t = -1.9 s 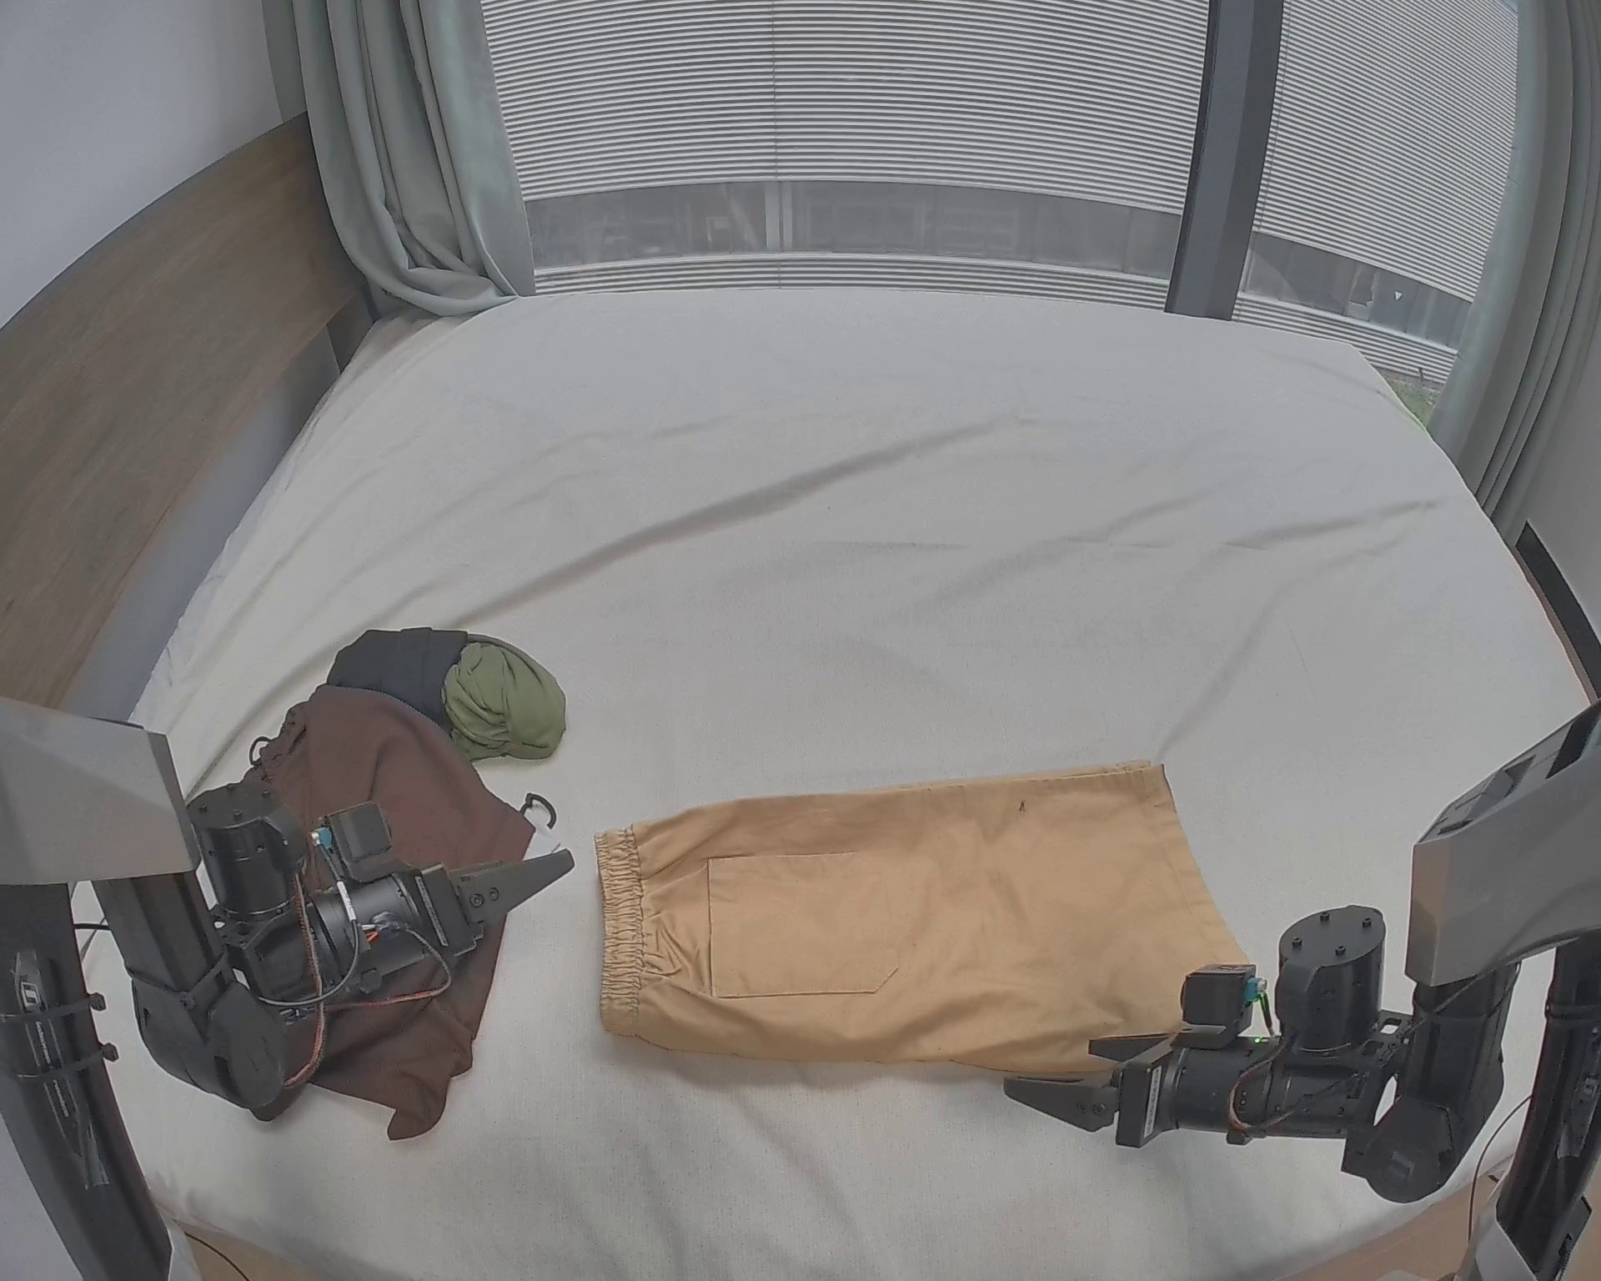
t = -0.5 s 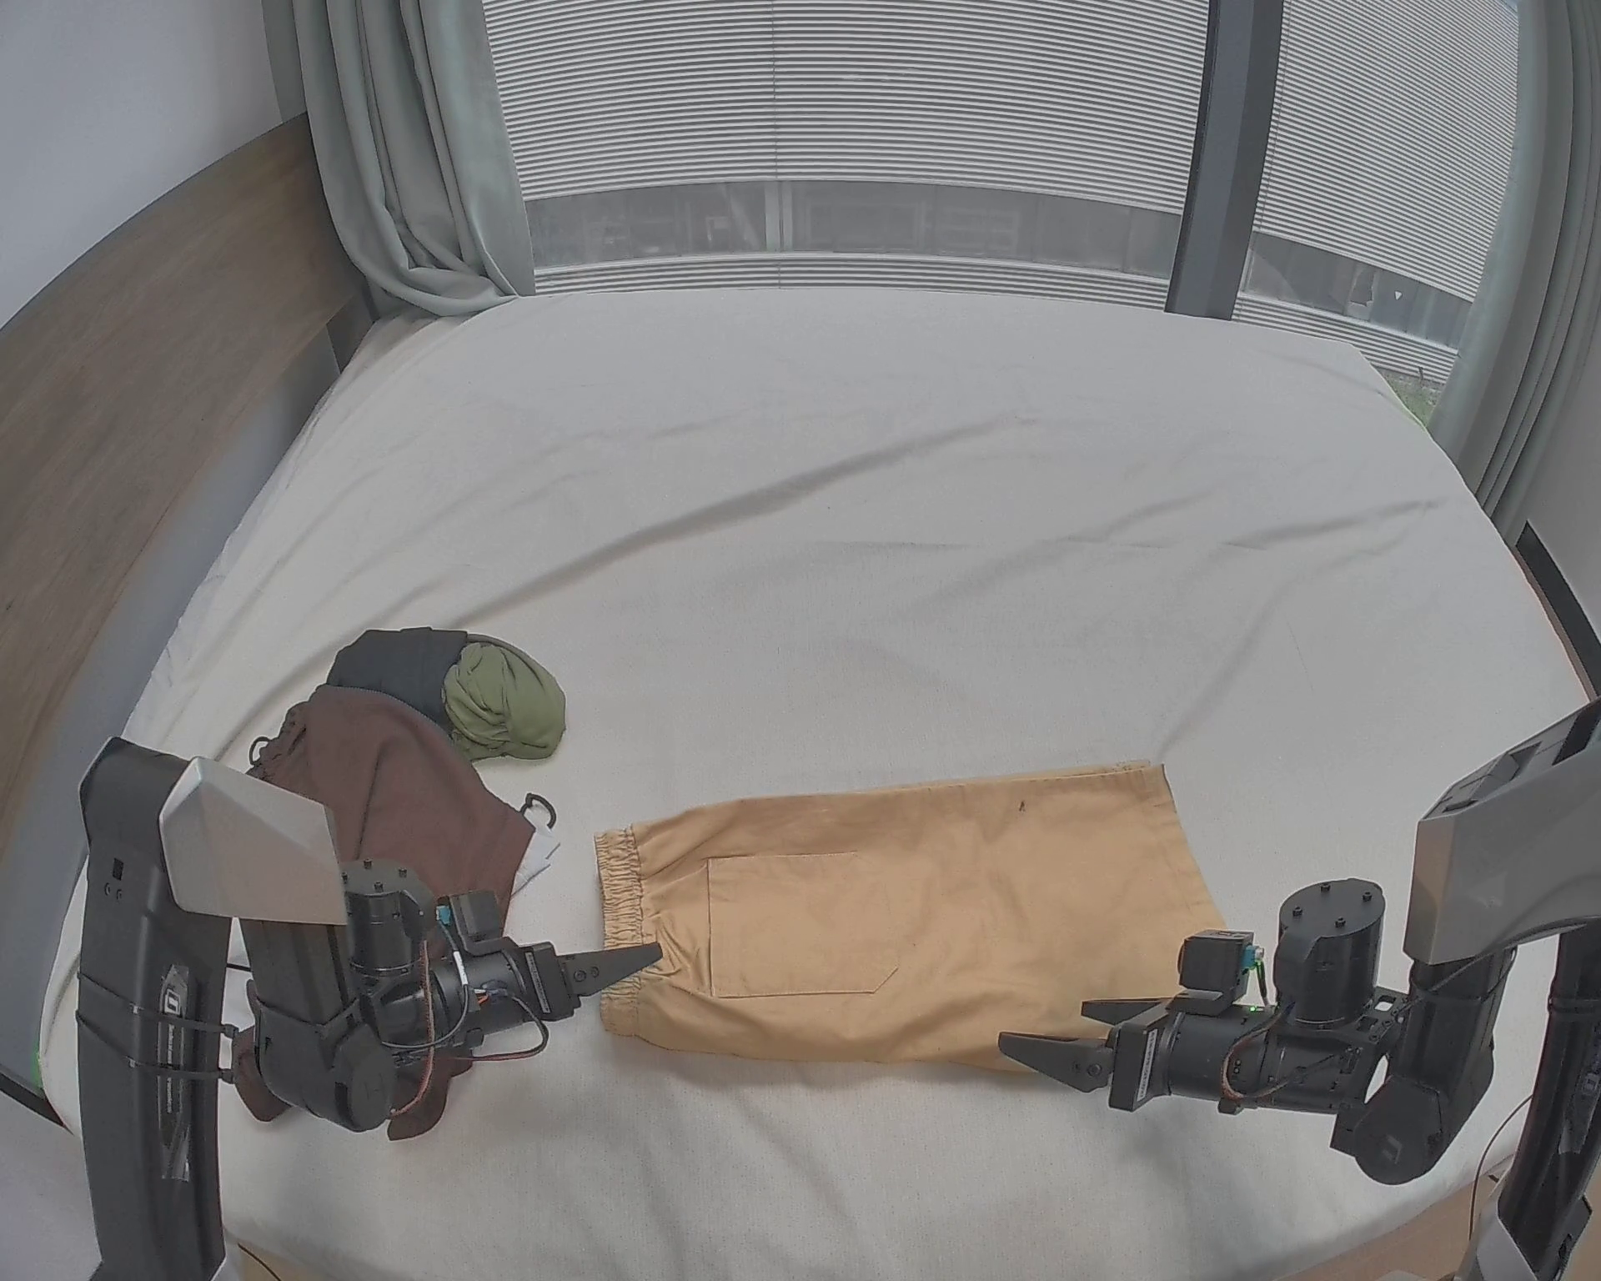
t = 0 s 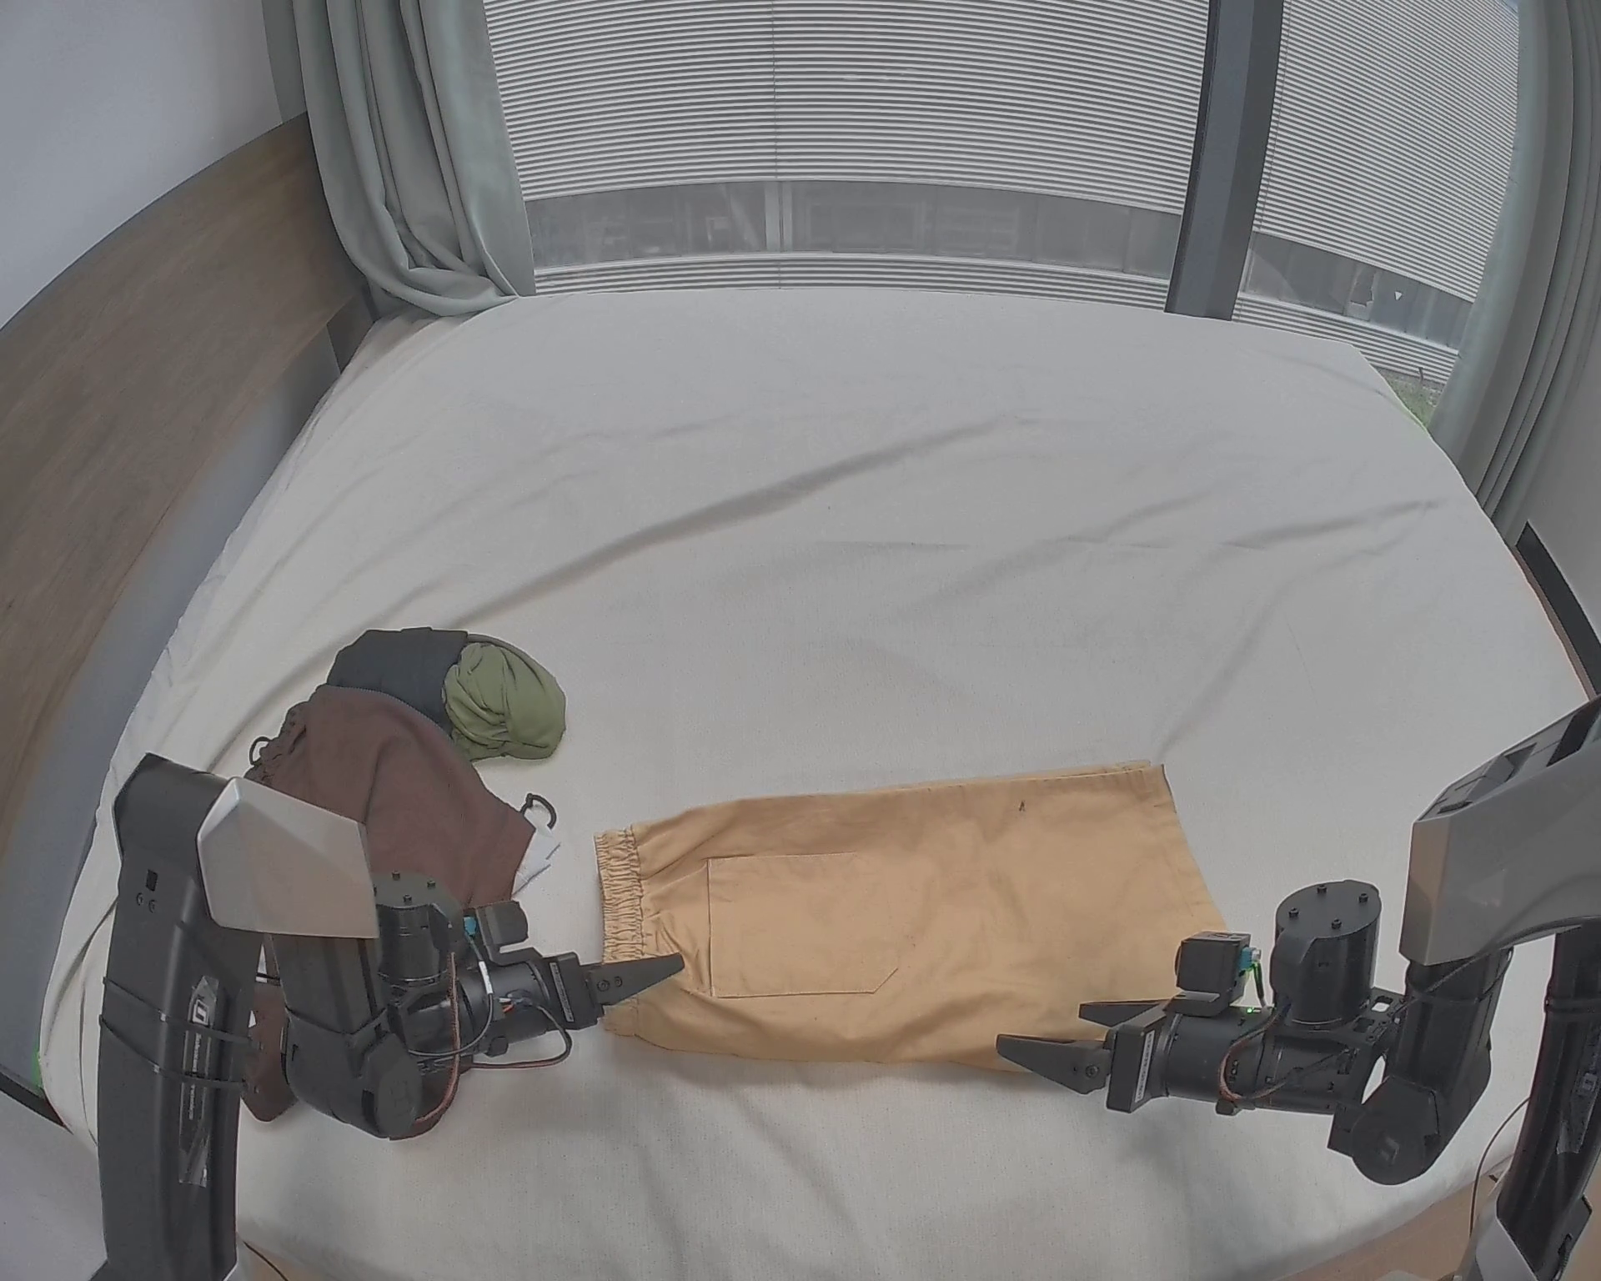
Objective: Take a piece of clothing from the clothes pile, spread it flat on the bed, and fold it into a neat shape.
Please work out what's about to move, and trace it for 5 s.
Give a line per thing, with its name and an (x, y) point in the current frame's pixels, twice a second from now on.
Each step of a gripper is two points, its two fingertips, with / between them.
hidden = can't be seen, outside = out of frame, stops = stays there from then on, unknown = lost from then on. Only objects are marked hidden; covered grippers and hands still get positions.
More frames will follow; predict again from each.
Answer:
tan shorts: (931, 926) (931, 926) (914, 925) (892, 923) (854, 921) (817, 917) (807, 916) (803, 916) (814, 915) (846, 914) (879, 913)
robot's left gripper: (617, 966)/(677, 961) (650, 942)/(714, 931) (671, 937)/(681, 935) (631, 918)/(639, 916) (587, 894)/(595, 892) (551, 873)/(557, 869) (511, 871)/(517, 867) (537, 863)/(543, 859) (616, 833)/(623, 829) (706, 818)/(713, 814) (770, 815)/(778, 811)
robot's right gripper: (1003, 1035)/(1085, 1003) (1003, 1033)/(1085, 1002) (1004, 1004)/(1085, 978) (1056, 946)/(1130, 945) (1057, 967)/(1130, 968) (1052, 973)/(1126, 974) (1050, 973)/(1124, 974) (1030, 968)/(1105, 963) (1024, 954)/(1099, 947) (1016, 950)/(1092, 941) (1017, 939)/(1093, 931)

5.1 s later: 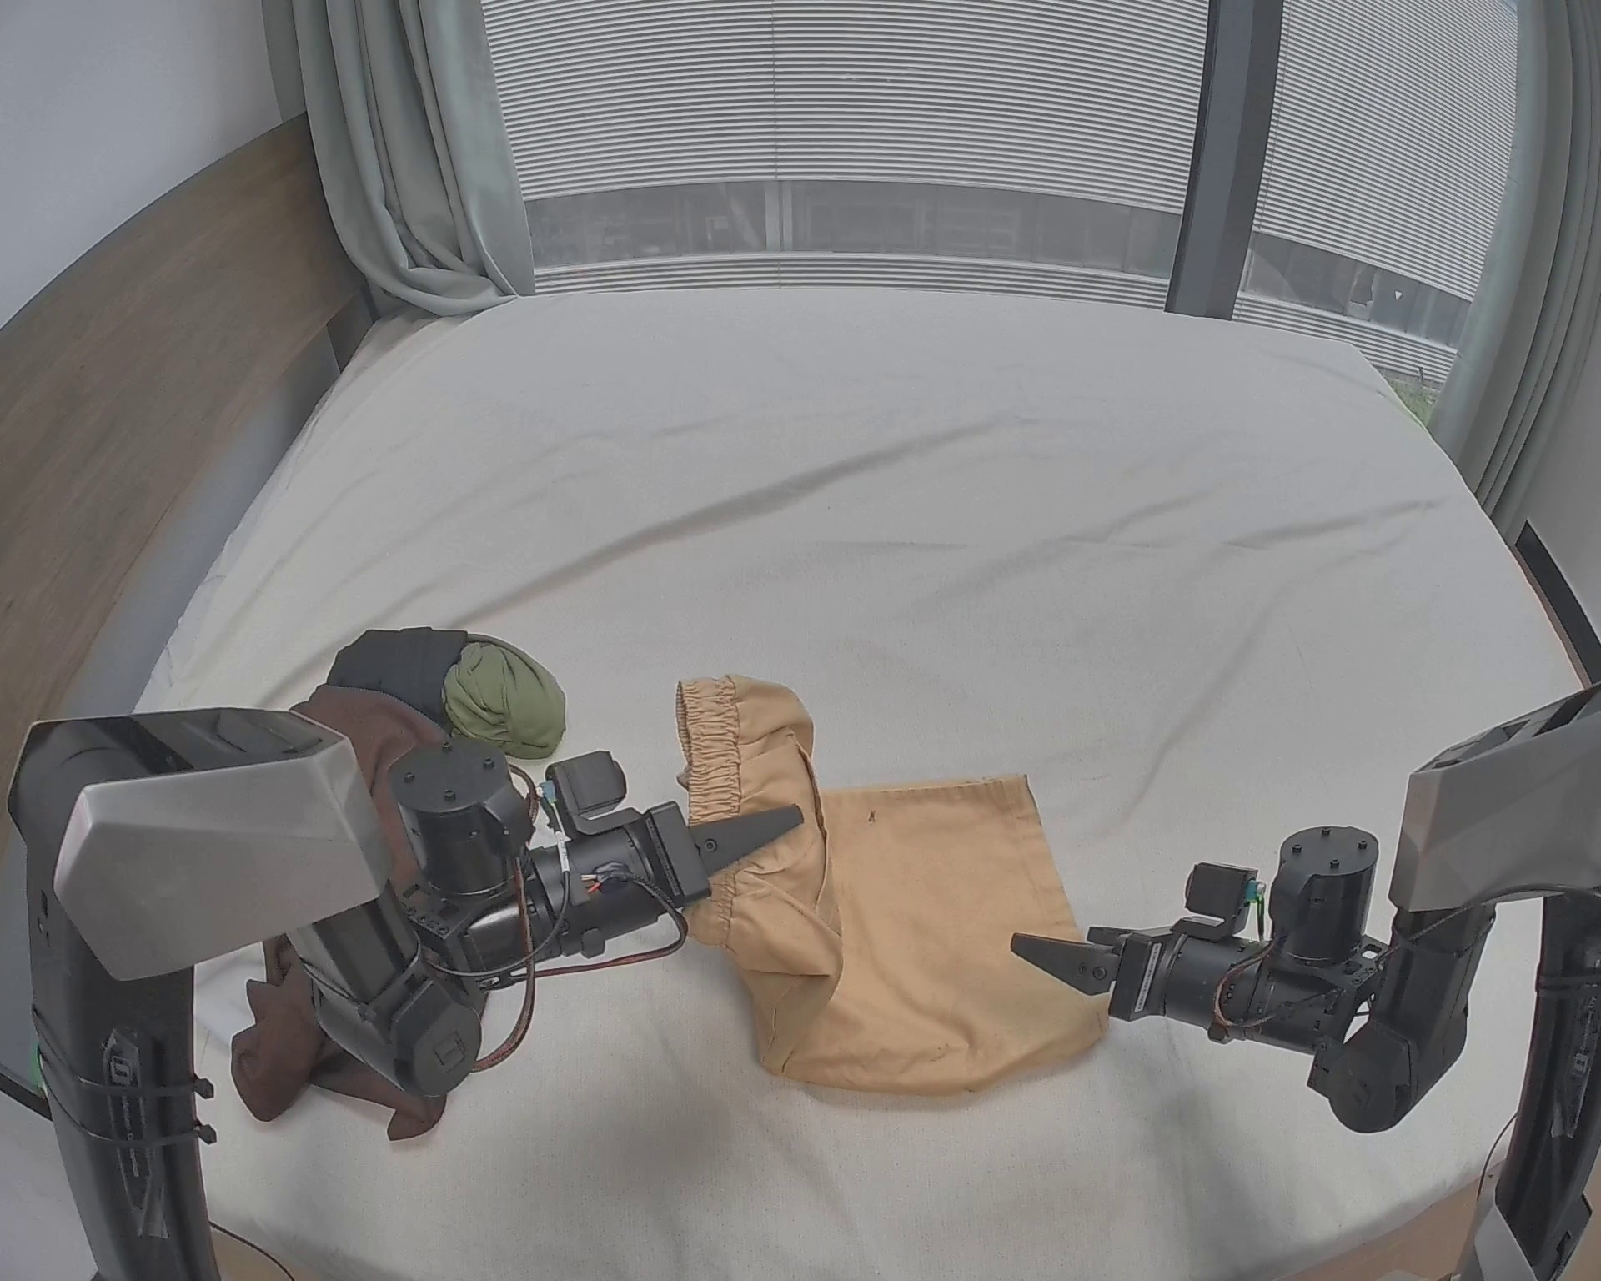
tan shorts: (886, 913) (901, 920) (916, 927) (927, 932) stops
robot's left gripper: (785, 817)/(793, 813) (847, 838)/(856, 833) (903, 865)/(912, 861) (943, 888)/(951, 884) (947, 897)/(966, 889) (916, 894)/(984, 864) (871, 856)/(938, 822) (740, 802)/(788, 759) (503, 783)/(497, 740) (401, 766)/(408, 766) (401, 810)/(454, 906)
robot's right gripper: (1019, 936)/(1094, 928) (1025, 919)/(1098, 913) (1029, 910)/(1103, 906) (1031, 898)/(1104, 897) (1035, 893)/(1107, 893) (1034, 895)/(1106, 894) (1029, 901)/(1102, 900) (1028, 905)/(1101, 903) (1016, 915)/(1090, 911) stops

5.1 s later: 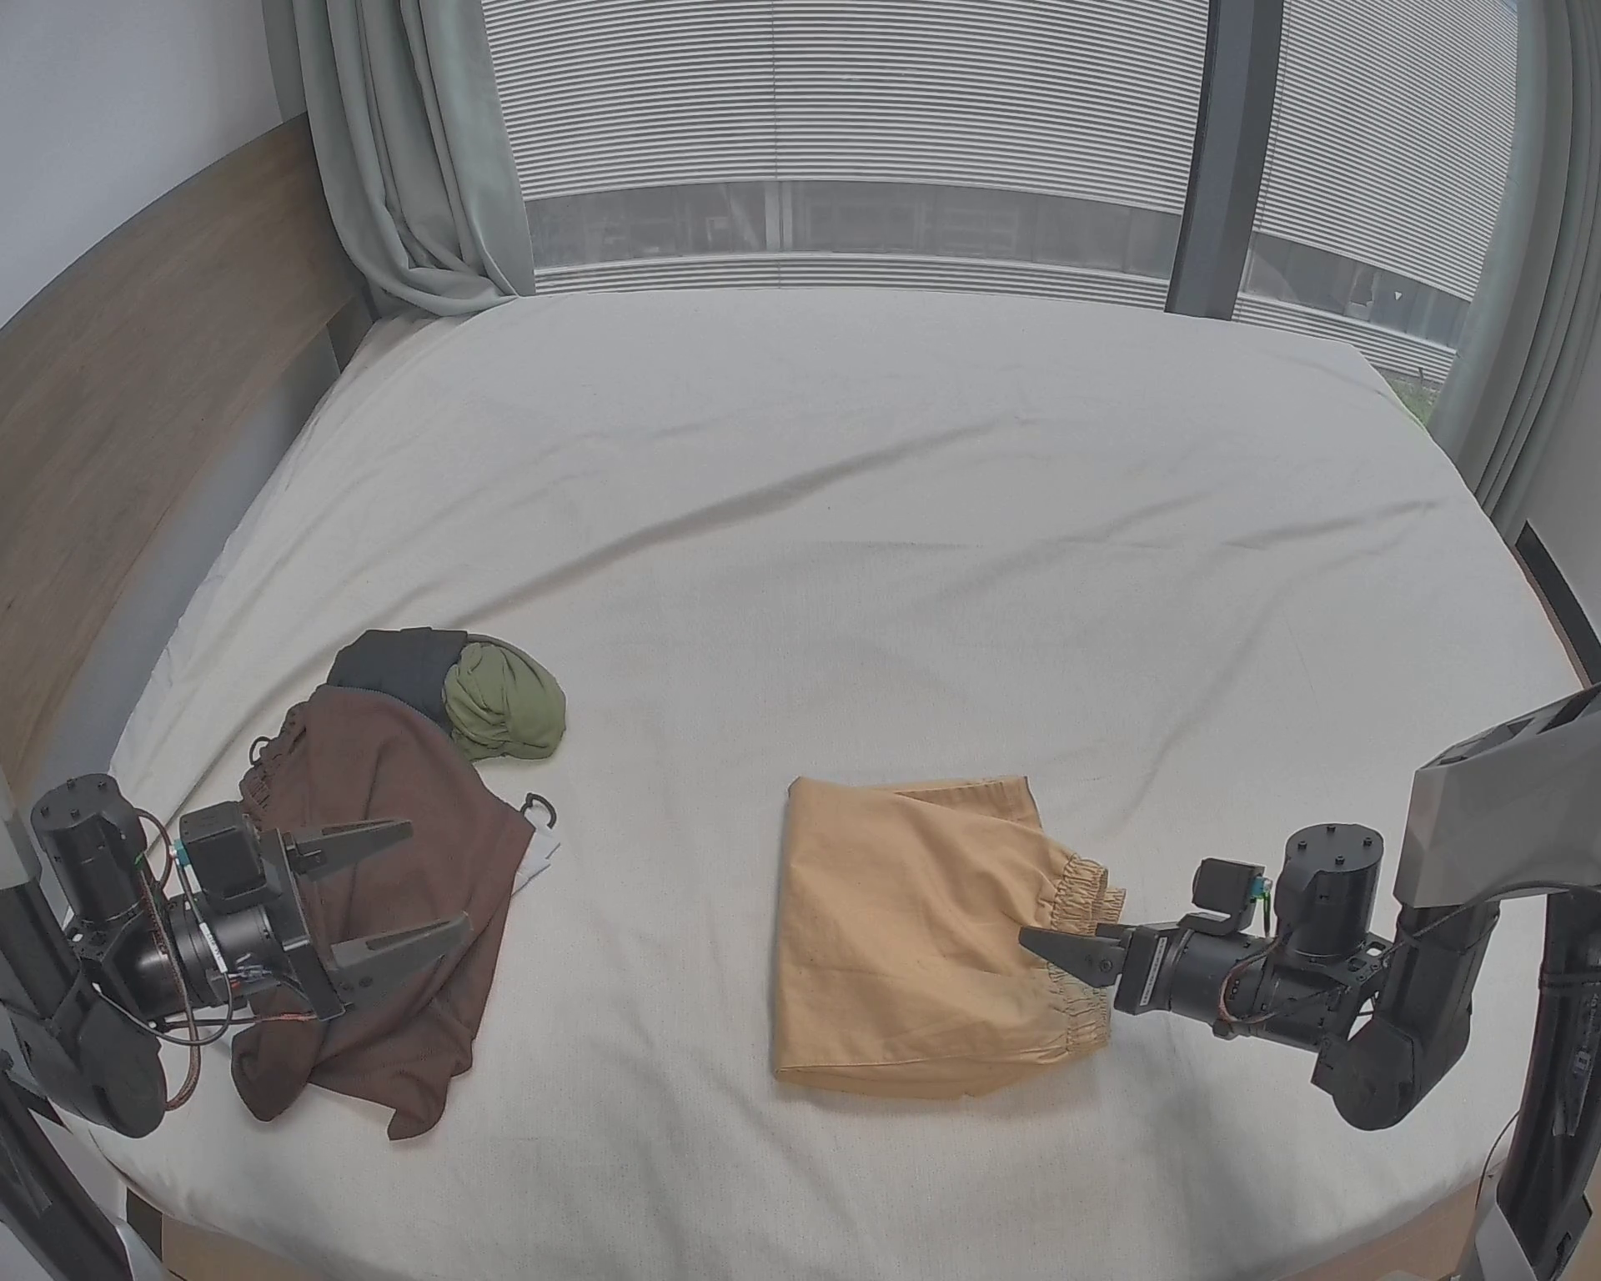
tan shorts: (933, 941) (933, 941) (933, 941) (933, 941) (933, 941) (935, 939) (934, 937) (926, 936) (922, 925) (914, 876) (898, 806)
robot's left gripper: (406, 824)/(459, 919) (420, 868)/(464, 957) stops
robot's right gripper: (1026, 927)/(1100, 923) (1048, 987)/(1126, 976) (1040, 1008)/(1117, 999) (1005, 1019)/(1081, 1018) (987, 1019)/(1063, 1017) (995, 1014)/(1053, 1012) (1017, 1013)/(1030, 1013) (983, 997)/(997, 997) (970, 949)/(984, 946) (966, 868)/(980, 865) (938, 772)/(952, 772)

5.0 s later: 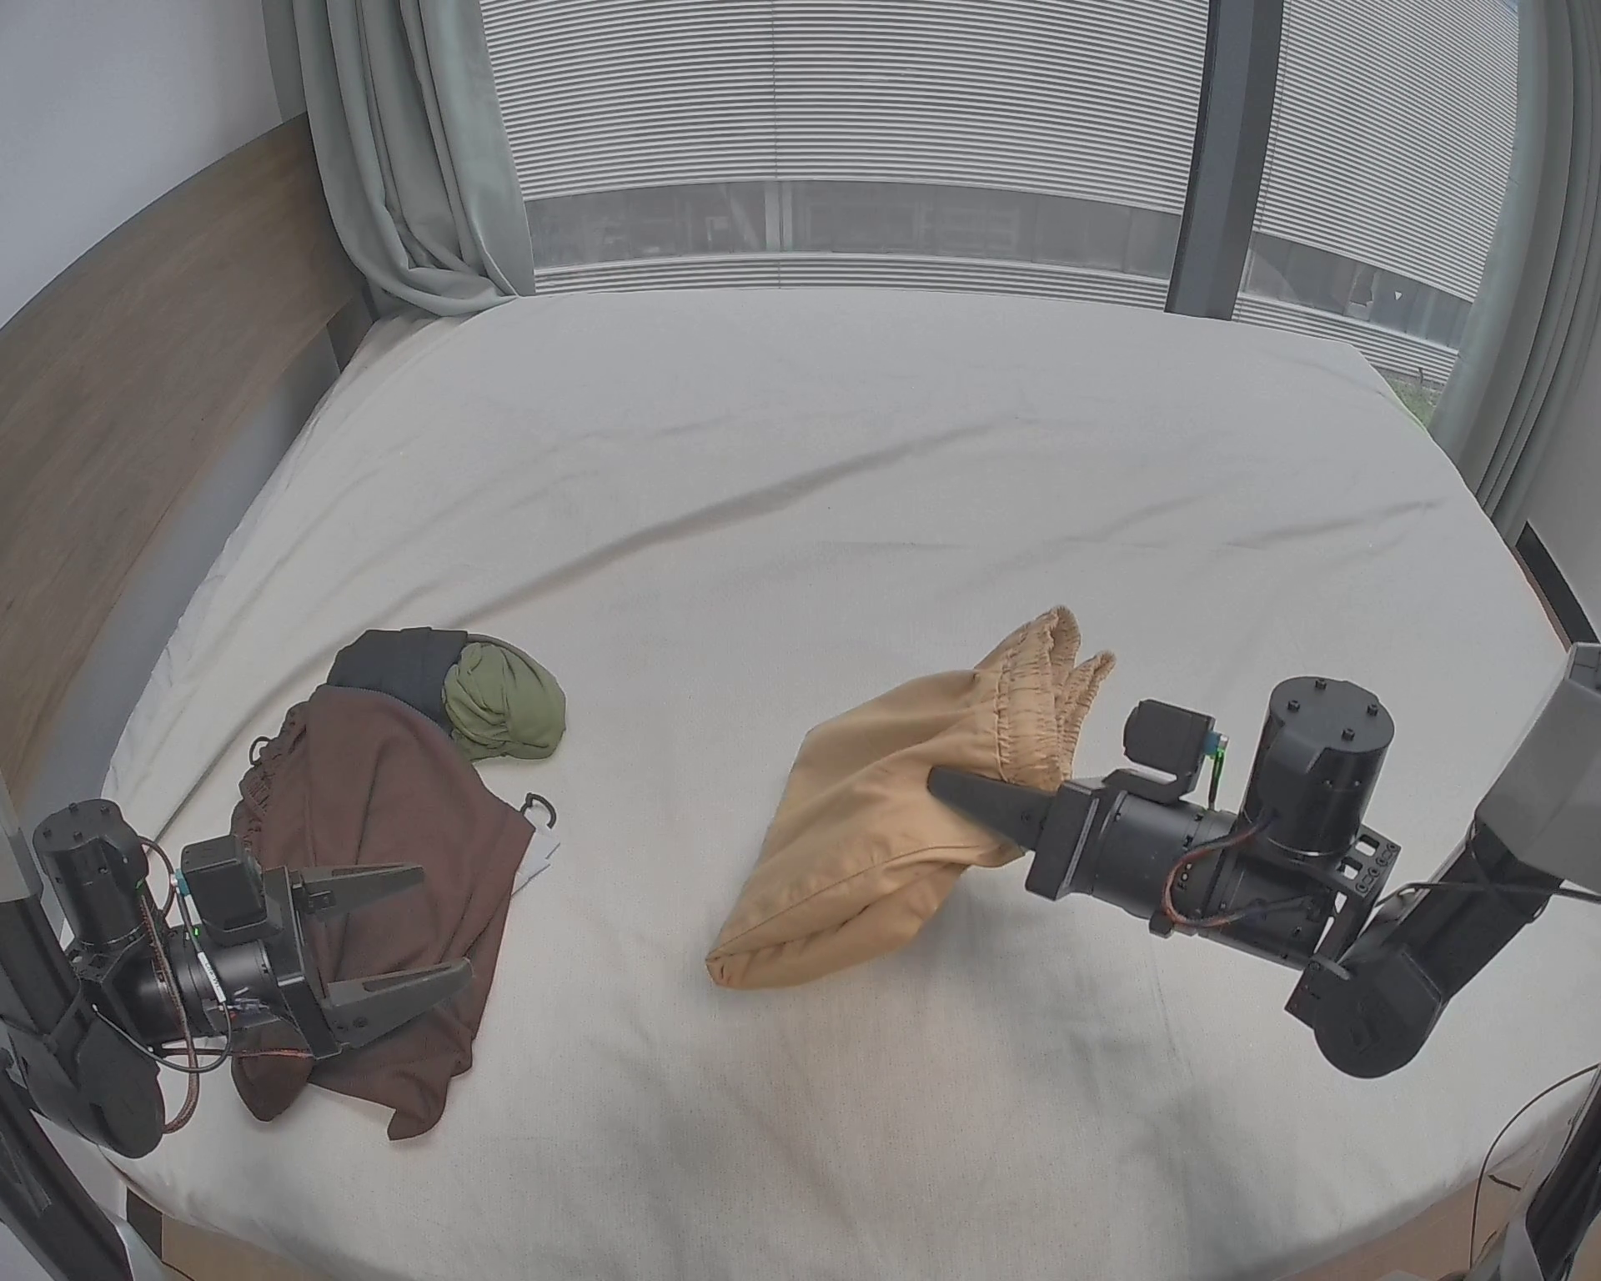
tan shorts: (898, 806) (891, 716) (878, 655) (864, 650) (856, 669) (853, 703) (852, 733) (860, 747) stops
robot's right gripper: (938, 772)/(952, 772) (925, 661)/(940, 664) (906, 603)/(922, 608) (877, 597)/(892, 602) (870, 571)/(885, 577) (851, 616)/(866, 620) (913, 759)/(927, 761) (902, 788)/(947, 792) (961, 792)/(1040, 799) (973, 720)/(1055, 727) (899, 765)/(983, 765)

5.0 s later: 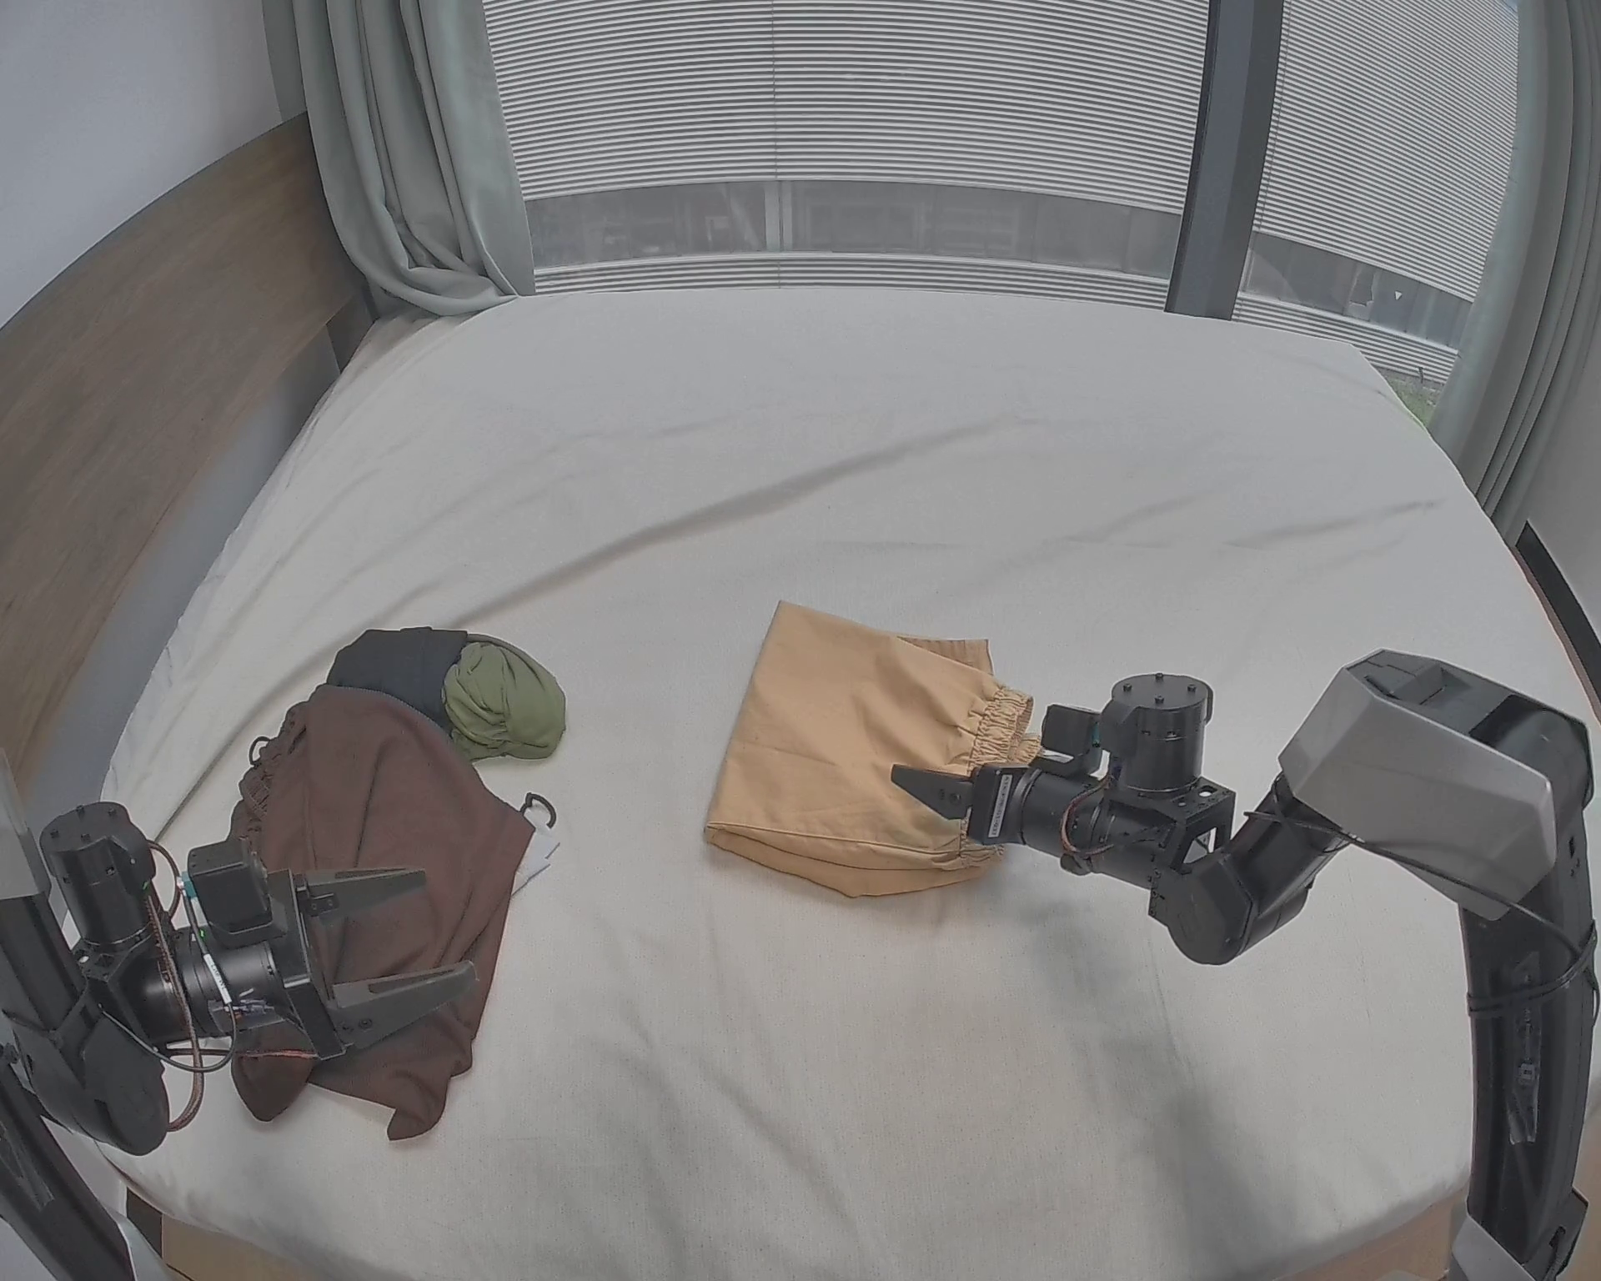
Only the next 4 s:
robot's left gripper: (419, 873)/(464, 967) (424, 886)/(463, 979) (495, 915)/(519, 1037) (461, 927)/(482, 1114) (314, 1091)/outside (189, 1188)/outside (125, 1080)/(238, 1192) (81, 1076)/(197, 1147) (75, 1072)/(190, 1141)
robot's right gripper: (899, 765)/(983, 765) (902, 799)/(986, 799) (982, 703)/(1077, 696) (1282, 738)/(1363, 709) (1548, 810)/(1598, 761) (1501, 1054)/(1574, 987) (1524, 1041)/outside (1516, 1059)/(1598, 1009) (1517, 1061)/(1598, 1009)

